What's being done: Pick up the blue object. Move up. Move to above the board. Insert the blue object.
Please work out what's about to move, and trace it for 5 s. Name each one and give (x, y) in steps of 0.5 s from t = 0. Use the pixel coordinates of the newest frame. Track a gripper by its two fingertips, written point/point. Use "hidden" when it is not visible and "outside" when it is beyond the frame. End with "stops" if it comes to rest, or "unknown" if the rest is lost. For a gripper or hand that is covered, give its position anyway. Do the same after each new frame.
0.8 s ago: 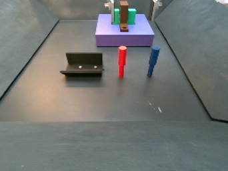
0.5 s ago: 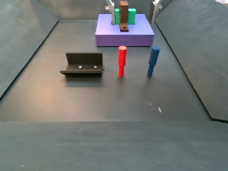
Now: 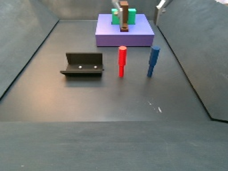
blue stepped peg: (153, 61) (153, 61) (153, 61) (153, 61) (153, 61) (155, 61) (155, 59) (155, 58) (155, 53) (155, 50) hidden
gripper: (122, 25)/(154, 24) (135, 30)/(165, 28) (139, 41)/(170, 40) (140, 49)/(169, 48) (139, 55)/(167, 54) (140, 56)/(168, 55) (149, 55)/(162, 55) (148, 53)/(160, 53) (147, 51)/(160, 51) (151, 36)/(164, 36) outside

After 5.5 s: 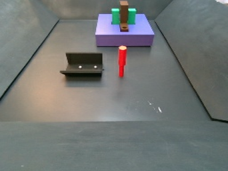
gripper: outside outside outside outside outside outside outside outside (116, 4)/(124, 3) (117, 7)/(125, 7) (117, 8)/(125, 7)

